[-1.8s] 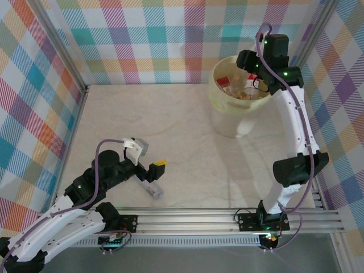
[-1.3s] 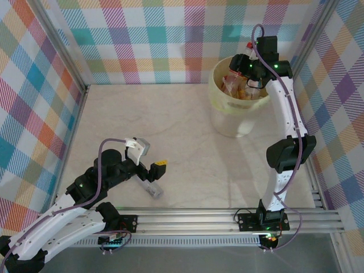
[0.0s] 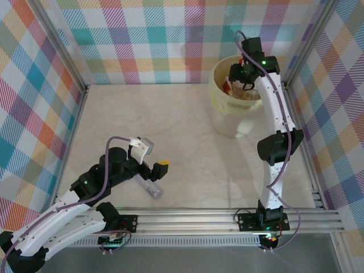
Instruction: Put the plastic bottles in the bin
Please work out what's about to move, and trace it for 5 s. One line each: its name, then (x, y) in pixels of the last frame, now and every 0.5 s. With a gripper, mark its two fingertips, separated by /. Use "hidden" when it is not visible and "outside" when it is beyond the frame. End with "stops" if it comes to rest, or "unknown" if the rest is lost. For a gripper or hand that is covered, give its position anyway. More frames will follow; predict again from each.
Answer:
clear bottle with white cap: (146, 183) (146, 183) (146, 183) (146, 183) (146, 183) (146, 183) (146, 183) (151, 176) (162, 165) (181, 155) (192, 152)
robot's left gripper: (152, 147)/(168, 161) (151, 147)/(168, 161) (132, 145)/(154, 153) (125, 164)/(148, 162) (127, 181)/(148, 172) (132, 185)/(147, 175) (136, 182)/(147, 173) (141, 179)/(148, 173) (157, 157)/(163, 151) (178, 148)/(182, 143) (189, 147)/(193, 142)
robot's right gripper: (235, 76)/(250, 77) (234, 79)/(252, 79) (236, 88)/(257, 89) (226, 141)/(241, 138) (225, 163)/(236, 162) (223, 164)/(233, 166) (221, 164)/(230, 166) (220, 162)/(228, 166) (214, 156)/(220, 162) (197, 160)/(205, 165) (189, 163)/(197, 167)

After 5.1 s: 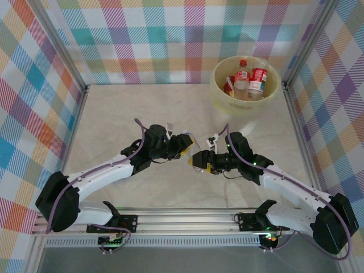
clear bottle with white cap: (194, 152) (197, 150) (204, 147) (223, 135) (233, 104) (231, 92) (229, 79) stops
robot's left gripper: (189, 147)/(193, 142) (192, 148)/(196, 142) (186, 145)/(196, 134) (164, 141)/(179, 145) (151, 145)/(165, 163) (154, 148)/(168, 165) (153, 147)/(168, 163) (153, 147)/(167, 163) (149, 147)/(165, 162) (141, 146)/(160, 159) (126, 144)/(149, 153)
robot's right gripper: (189, 163)/(197, 166) (192, 162)/(198, 164) (200, 162)/(206, 164) (217, 152)/(227, 153) (228, 120)/(241, 119) (231, 87)/(244, 88) (225, 80)/(237, 80) (225, 80)/(243, 80) (225, 82)/(241, 83) (227, 117)/(243, 118) (227, 149)/(240, 147)

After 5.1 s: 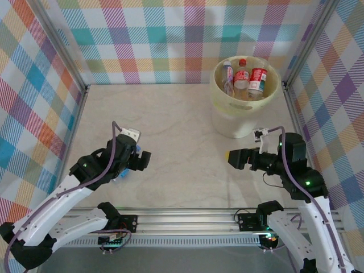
blue-labelled bottle with blue cap: (123, 166) (123, 166) (123, 166) (126, 166) (129, 166) (133, 167) (137, 166) (142, 165) (141, 163) stops
robot's left gripper: (122, 145)/(145, 153) (111, 152)/(134, 155) (116, 158)/(137, 160) (116, 162)/(137, 163) (121, 164)/(139, 165) (124, 170)/(143, 171) (127, 176)/(148, 177) (133, 177)/(150, 178) (137, 174)/(155, 177) (134, 175)/(155, 177) (128, 178)/(150, 178)
robot's right gripper: (226, 153)/(239, 151) (224, 157)/(235, 158) stops

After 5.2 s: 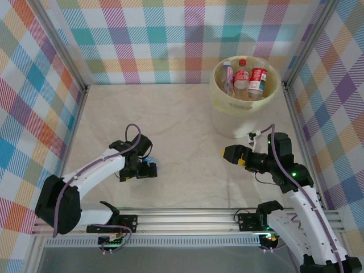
blue-labelled bottle with blue cap: (140, 162) (142, 161) (142, 160) (142, 160) (142, 160) (142, 160) (142, 160) (142, 157) (143, 156) (141, 155) (147, 154)
robot's left gripper: (130, 178)/(151, 176) (136, 172)/(154, 164) (132, 170)/(152, 166) (127, 175)/(148, 172) (129, 163)/(149, 162) (128, 163)/(149, 163) (129, 167)/(150, 168) (130, 160)/(151, 163) (130, 153)/(150, 156) (131, 155)/(151, 156) (133, 161)/(150, 161)

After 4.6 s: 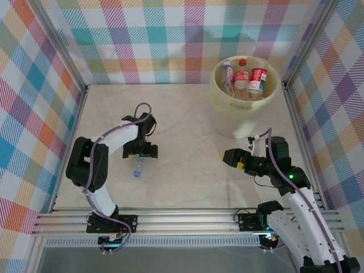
blue-labelled bottle with blue cap: (140, 155) (149, 154) (157, 153) (168, 152) (183, 154) (190, 155) (203, 140) (225, 114) (235, 91) (241, 78) (246, 78)
robot's left gripper: (131, 158)/(151, 158) (134, 162)/(150, 161) (147, 158)/(160, 156) (162, 161)/(172, 159) (179, 162)/(187, 163) (184, 164)/(191, 165) (180, 162)/(192, 166) (157, 149)/(172, 160) (145, 156)/(161, 170) stops
robot's right gripper: (222, 156)/(234, 162) (222, 157)/(234, 162) (220, 155)/(230, 162) (211, 154)/(221, 161) (189, 147)/(200, 155) (183, 144)/(192, 150) (190, 141)/(199, 145) (223, 101)/(234, 106) (234, 80)/(243, 88) (249, 62)/(256, 74) (253, 64)/(259, 76)

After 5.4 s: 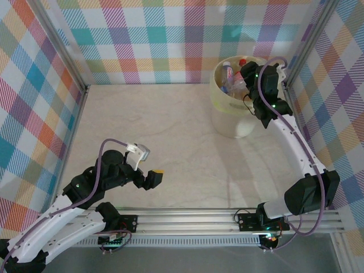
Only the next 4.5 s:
blue-labelled bottle with blue cap: (246, 81) (246, 86) (245, 90) (240, 84) stops
robot's left gripper: (148, 158)/(163, 172) (149, 160)/(164, 174) (149, 161)/(164, 175) (148, 160)/(163, 175) (147, 160)/(162, 175) (146, 160)/(161, 175) (147, 160)/(161, 175) (146, 159)/(161, 174) (135, 153)/(154, 165) (118, 148)/(141, 154)
robot's right gripper: (249, 66)/(258, 80) (251, 69)/(266, 83) (255, 58)/(273, 69) (246, 69)/(262, 77) (242, 71)/(260, 78) (239, 74)/(259, 80) (240, 81)/(260, 86) (240, 86)/(262, 91) (241, 111)/(263, 113) (241, 132)/(262, 134)

